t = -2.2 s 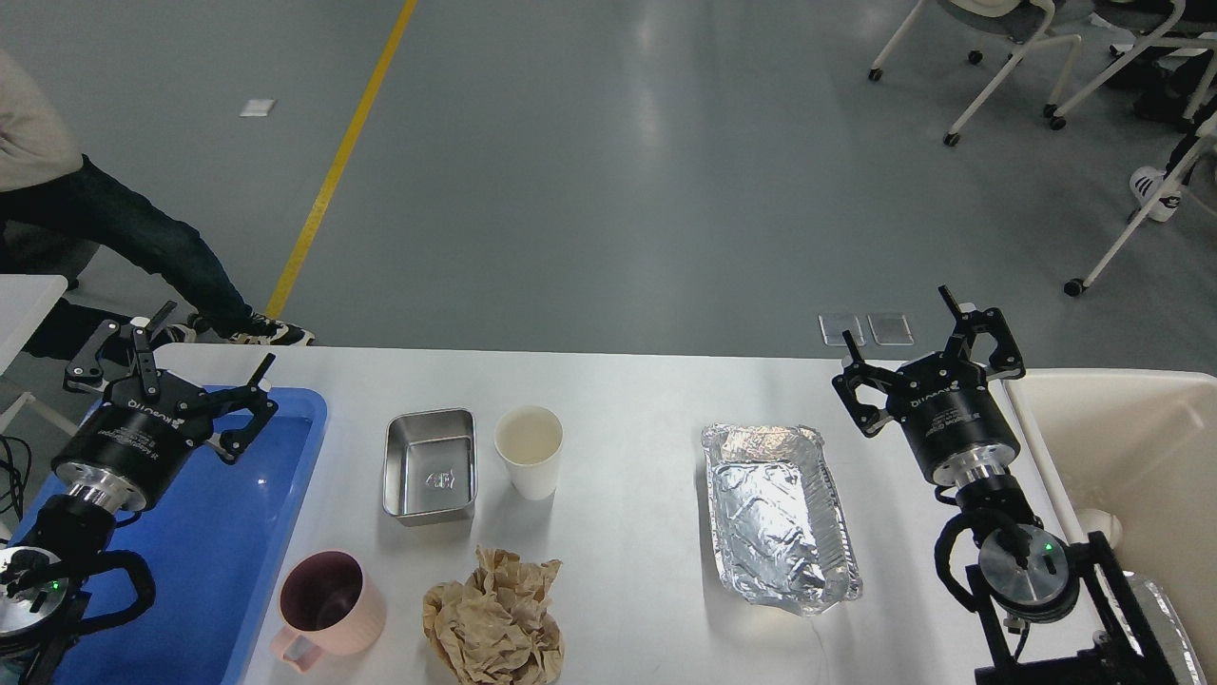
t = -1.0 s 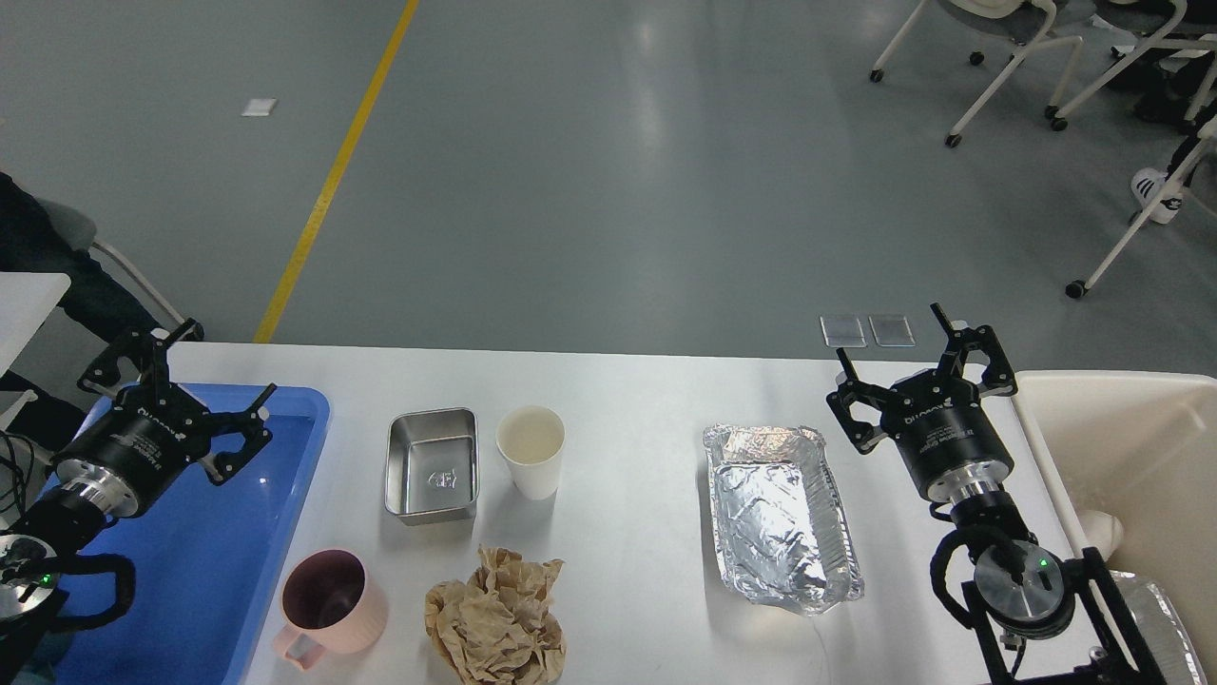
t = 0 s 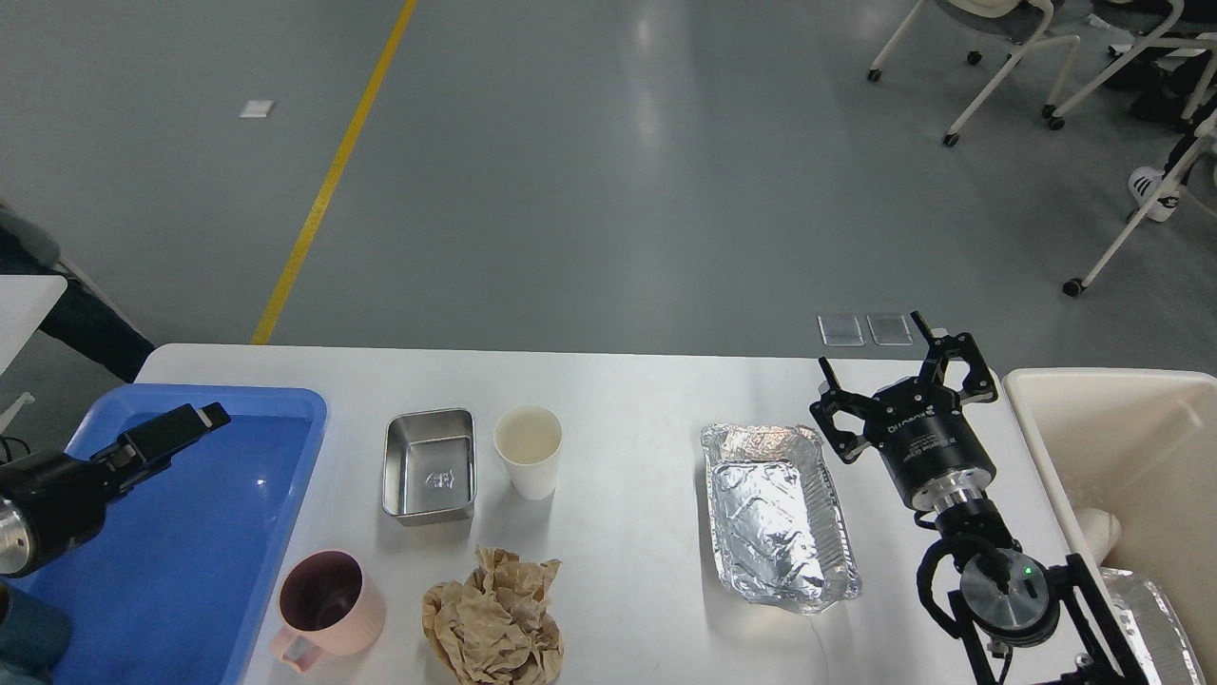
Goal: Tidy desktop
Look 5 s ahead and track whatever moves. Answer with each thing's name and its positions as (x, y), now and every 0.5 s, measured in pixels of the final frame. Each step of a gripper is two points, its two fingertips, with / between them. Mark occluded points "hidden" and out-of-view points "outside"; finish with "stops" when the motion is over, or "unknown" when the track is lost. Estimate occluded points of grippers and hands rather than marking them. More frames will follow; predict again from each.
pink mug: (329, 607) (329, 607) (329, 607) (329, 607) (326, 599) (303, 541) (280, 484) (178, 470) (97, 515) (99, 552) (110, 570)
robot's left gripper: (223, 409)/(168, 451) (165, 461)/(96, 499) (214, 500)/(153, 536) (273, 558)/(221, 559) (314, 569)/(285, 567) (318, 587)/(318, 587) (264, 469)/(264, 469) (129, 408)/(129, 408) (57, 506)/(56, 506) (60, 542)/(59, 542) (67, 558)/(65, 558)
robot's right gripper: (909, 308)/(826, 350) (897, 314)/(816, 358) (893, 314)/(813, 357) (893, 314)/(813, 357) (894, 312)/(814, 356) (896, 313)/(815, 356) (879, 311)/(800, 356) stops

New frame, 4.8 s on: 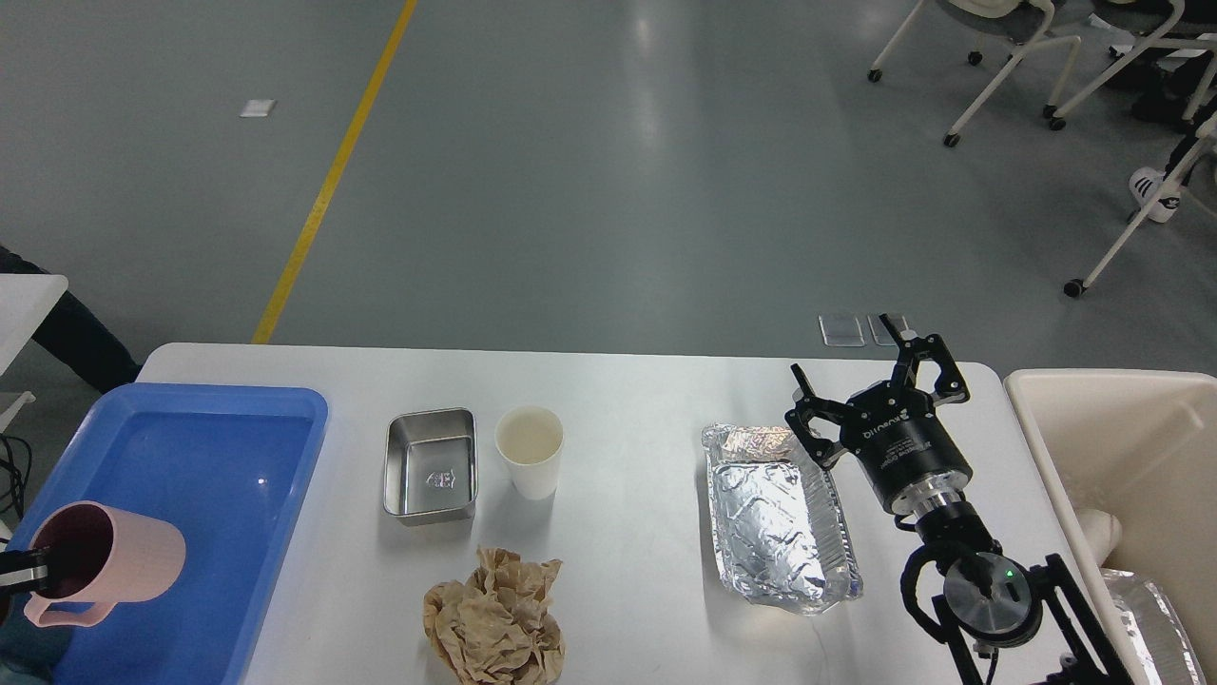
pink mug: (106, 559) (115, 588) (137, 611) stops
small rectangular steel container: (430, 464) (430, 464) (430, 464) (430, 464) (430, 464) (430, 464) (430, 464) (430, 464) (430, 464) (430, 464) (385, 427)
robot's left gripper: (70, 547)/(69, 547) (68, 570)/(66, 570) (122, 592)/(42, 611) (134, 572)/(52, 585) (93, 426)/(5, 424) (127, 372)/(45, 372) (250, 395)/(188, 417) (370, 428)/(319, 456) (416, 450)/(373, 471) (397, 472)/(387, 477) (391, 462)/(391, 462)

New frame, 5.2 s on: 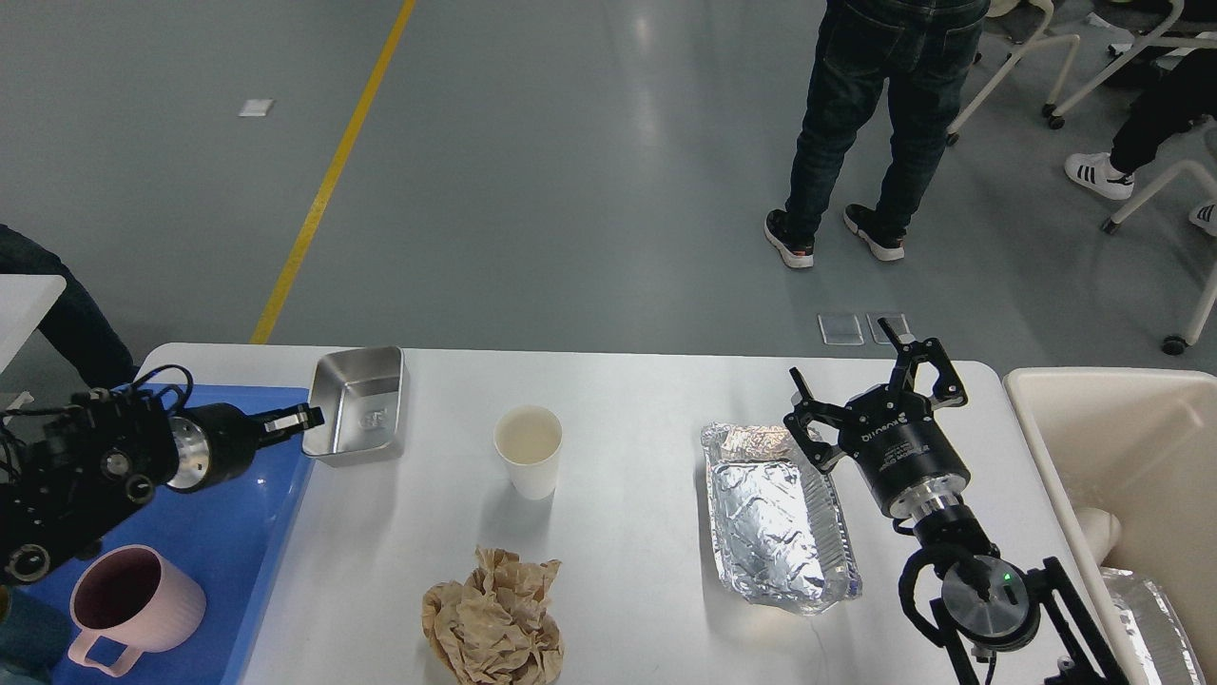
small rectangular steel container: (356, 401) (202, 292) (114, 331) (134, 422) (158, 458) (158, 468) stops
robot's left gripper: (319, 413)/(319, 413) (131, 257)/(131, 257) (35, 360)/(34, 361) (107, 449)/(81, 461) (137, 447)/(63, 480) (130, 422)/(57, 459) (44, 197)/(91, 276) (72, 258)/(174, 312) (134, 320)/(233, 361) (139, 328)/(235, 369) (138, 338)/(232, 379)
robot's right gripper: (876, 315)/(798, 360) (870, 313)/(791, 358) (859, 314)/(781, 361) (860, 321)/(783, 367) (861, 322)/(783, 369) (861, 322)/(784, 369) (865, 323)/(788, 370) (902, 320)/(833, 376) (967, 304)/(926, 378) (1102, 262)/(1119, 336) (1099, 394)/(1189, 411)

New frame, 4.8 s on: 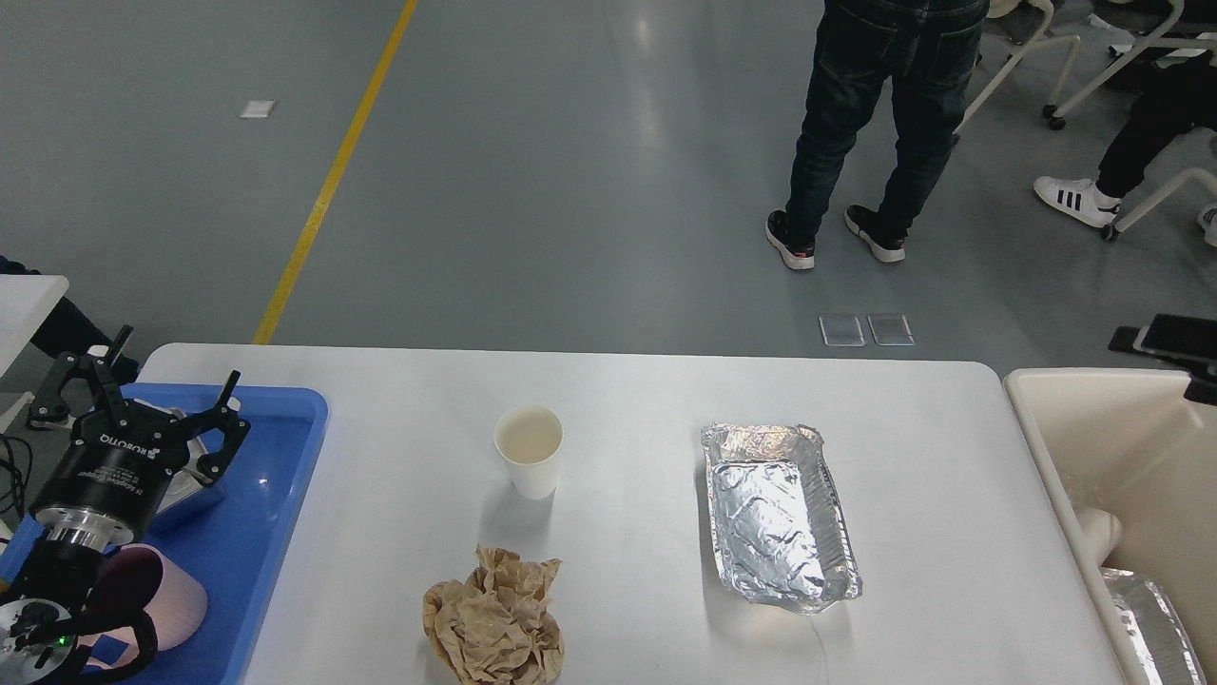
aluminium foil tray: (778, 516) (778, 516) (778, 516) (778, 516) (778, 516) (778, 516) (778, 516) (778, 515) (778, 504) (779, 463) (813, 410)
robot's left gripper: (141, 331)/(236, 372) (139, 339)/(233, 379) (134, 348)/(227, 388) (131, 359)/(222, 399) (155, 365)/(242, 406) (163, 369)/(249, 412) (165, 372)/(250, 416) (169, 374)/(252, 418) (166, 376)/(249, 420) (159, 373)/(242, 418) (143, 366)/(226, 413)
robot's right gripper: (1102, 344)/(1176, 382) (1138, 464)/outside (1025, 497)/(1100, 528) (929, 581)/(972, 651) (850, 572)/(871, 650) (810, 569)/(820, 649) (782, 548)/(782, 628) (753, 559)/(753, 600) (749, 582)/(749, 582) (766, 555)/(766, 555) (875, 486)/(875, 486)

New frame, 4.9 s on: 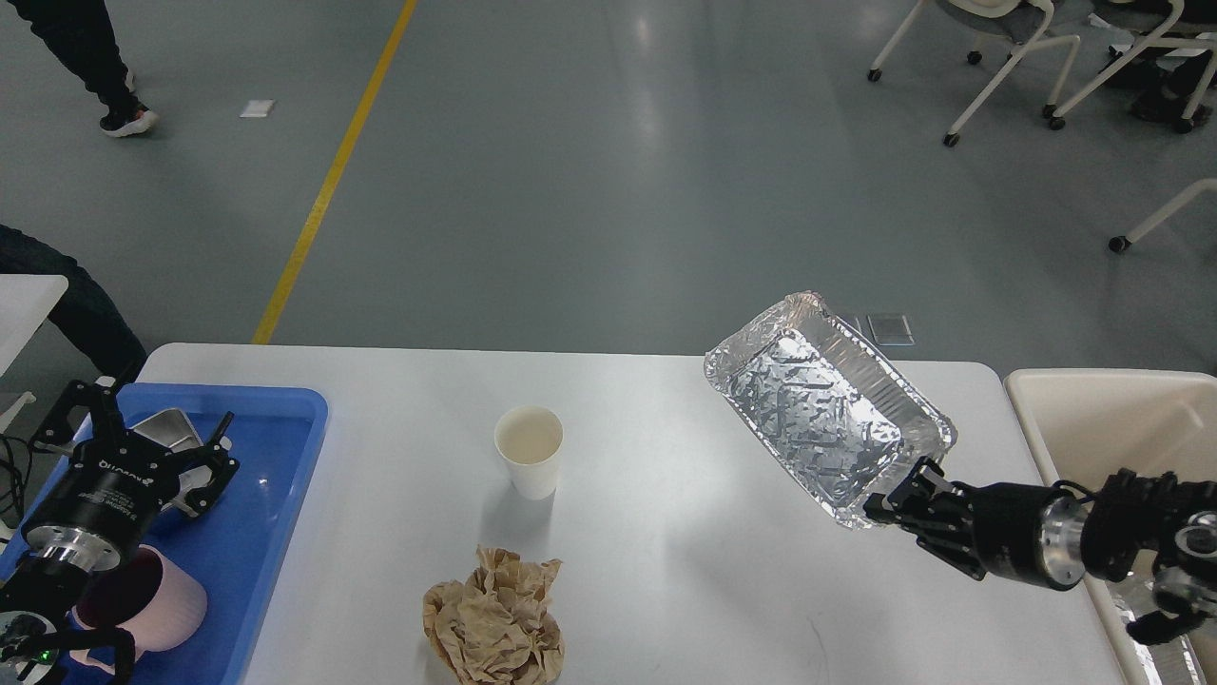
aluminium foil tray: (829, 409) (715, 416) (608, 421) (622, 415) (637, 412) (637, 401) (643, 390) (641, 396) (645, 396) (645, 396) (654, 386)
robot's left gripper: (144, 365)/(227, 412) (136, 365)/(219, 412) (123, 379)/(199, 432) (128, 368)/(178, 433) (45, 325)/(29, 393) (120, 351)/(63, 390) (132, 370)/(71, 408) (309, 352)/(256, 378) (427, 389)/(372, 410) (476, 414)/(429, 435) (505, 429)/(470, 446)
robot's right gripper: (874, 490)/(874, 490) (789, 485)/(789, 485) (697, 465)/(697, 465) (713, 463)/(713, 463) (720, 460)/(720, 460) (721, 449)/(721, 449) (725, 442)/(725, 442) stops

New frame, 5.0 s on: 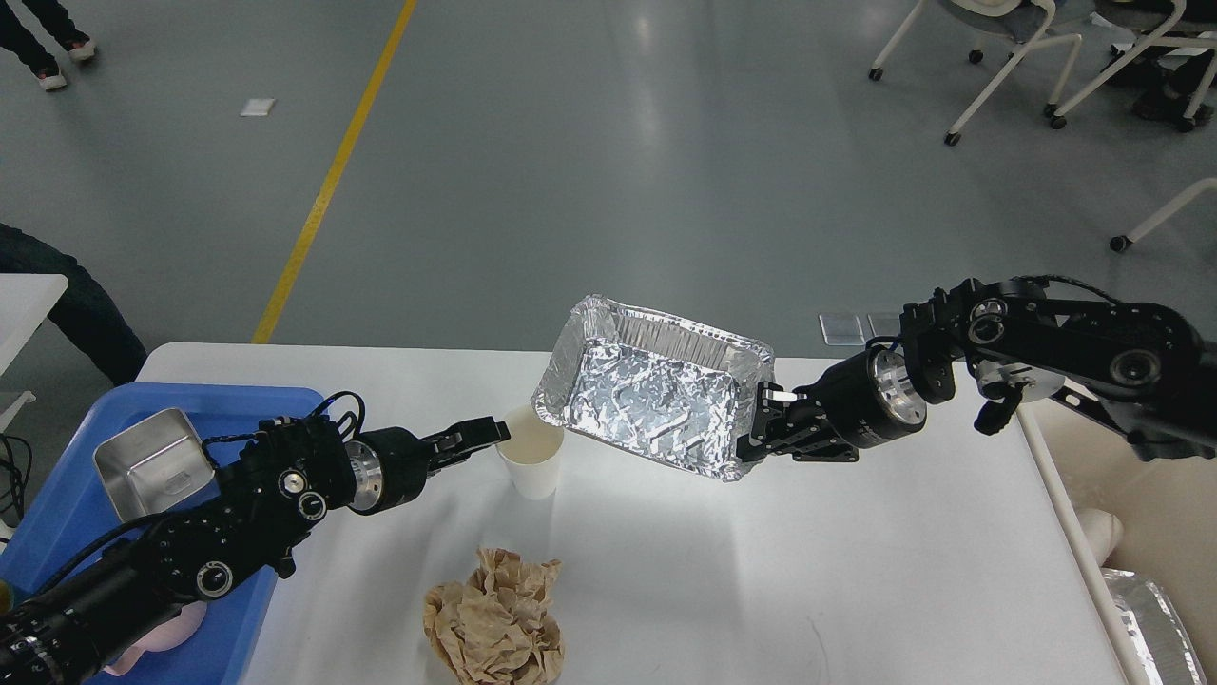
aluminium foil tray: (654, 386) (650, 384) (645, 385) (606, 415) (599, 413) (597, 411) (595, 408) (603, 404) (608, 407) (614, 416) (616, 422)
white paper cup: (530, 451) (540, 451) (435, 385) (368, 160) (595, 268) (616, 366) (654, 397) (668, 400) (671, 406) (675, 418) (675, 424)
robot's left gripper: (505, 429)/(470, 446) (514, 438)/(514, 438) (384, 353)/(384, 353) (351, 131)/(349, 132) (585, 238)/(582, 237) (612, 333)/(610, 331) (666, 374)/(605, 335) (630, 236)/(562, 217) (240, 219)/(160, 216) (192, 431)/(111, 432) (353, 496)/(291, 503)
robot's right gripper: (732, 448)/(732, 448) (730, 446)/(730, 446) (726, 448)/(726, 448) (688, 477)/(688, 477) (683, 473)/(683, 473) (681, 467)/(681, 467) (679, 465)/(679, 465) (686, 465)/(686, 465) (692, 468)/(692, 468) (698, 479)/(698, 479) (696, 484)/(696, 484)

